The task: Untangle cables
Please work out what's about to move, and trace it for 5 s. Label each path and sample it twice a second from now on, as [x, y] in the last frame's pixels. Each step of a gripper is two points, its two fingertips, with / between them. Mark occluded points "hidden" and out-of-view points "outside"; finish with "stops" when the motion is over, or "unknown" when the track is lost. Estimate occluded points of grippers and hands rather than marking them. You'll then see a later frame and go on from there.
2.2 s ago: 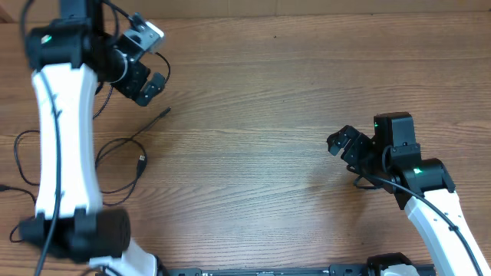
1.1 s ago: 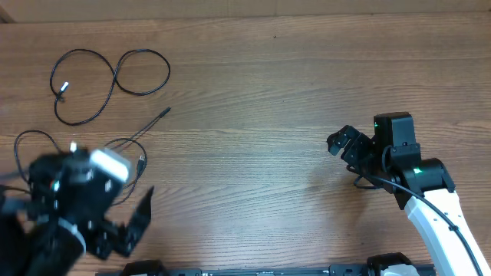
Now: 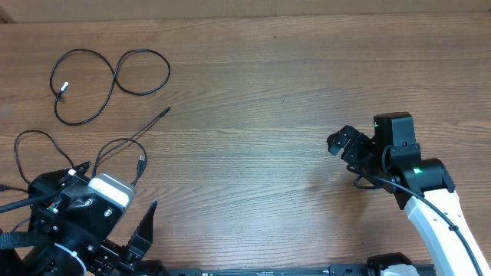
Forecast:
robot's left gripper: [95, 165]/[155, 201] [95, 165]/[155, 201] [96, 165]/[156, 202] [87, 212]/[154, 248] outside [126, 254]/outside [142, 219]/[191, 248] [152, 176]/[197, 203] [154, 155]/[196, 172] [144, 157]/[185, 165] [134, 161]/[176, 162]

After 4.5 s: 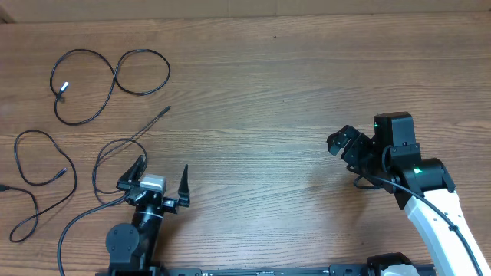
robot's left gripper: [144, 157]/[185, 165] [134, 161]/[176, 162] [127, 163]/[169, 161] stops
robot's right gripper: [332, 141]/[362, 162] [332, 141]/[361, 162] [332, 141]/[362, 162] [332, 141]/[361, 162] [332, 141]/[362, 162] [337, 150]/[368, 173] [361, 154]/[396, 177] [399, 178]/[435, 200] [401, 165]/[443, 180] [390, 141]/[431, 148] [379, 145]/[419, 150]

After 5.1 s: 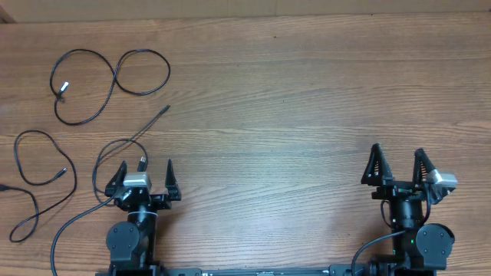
robot's right gripper: [378, 146]/[417, 150] [370, 149]/[408, 154] [367, 151]/[406, 155] [367, 151]/[407, 154] [366, 152]/[408, 154] [359, 153]/[401, 152] stops

